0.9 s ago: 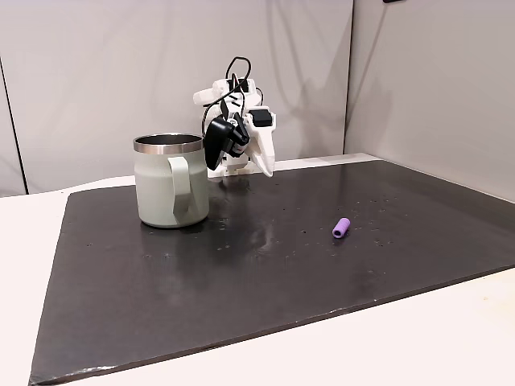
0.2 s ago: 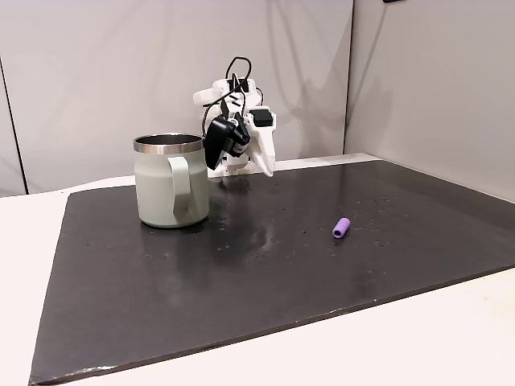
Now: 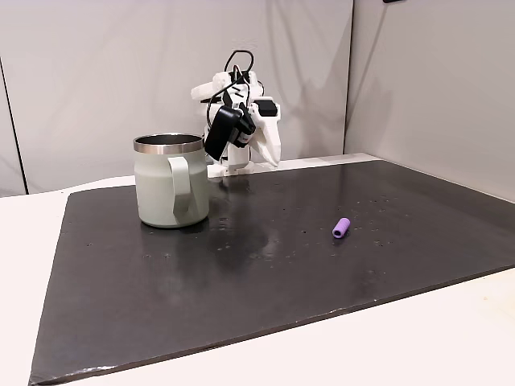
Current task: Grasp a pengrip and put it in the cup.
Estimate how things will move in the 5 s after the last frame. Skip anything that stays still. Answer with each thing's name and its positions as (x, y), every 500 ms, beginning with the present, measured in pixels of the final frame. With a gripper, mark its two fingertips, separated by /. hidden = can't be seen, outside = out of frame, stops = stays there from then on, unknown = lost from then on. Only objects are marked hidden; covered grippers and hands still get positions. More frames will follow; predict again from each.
purple pen grip: (341, 228) (341, 228) (341, 228) (341, 228) (341, 228) (343, 228) (334, 227) (320, 202) (271, 145) (183, 90) (163, 98)
white robot gripper: (274, 166)/(278, 165) (301, 134)/(305, 132) (313, 125)/(323, 123) (302, 152)/(327, 148) (299, 205)/(336, 205) (317, 231)/(356, 231) (322, 232)/(341, 231) (316, 207)/(324, 205) (266, 146)/(273, 145) (172, 89)/(179, 90) (151, 98)/(158, 100)

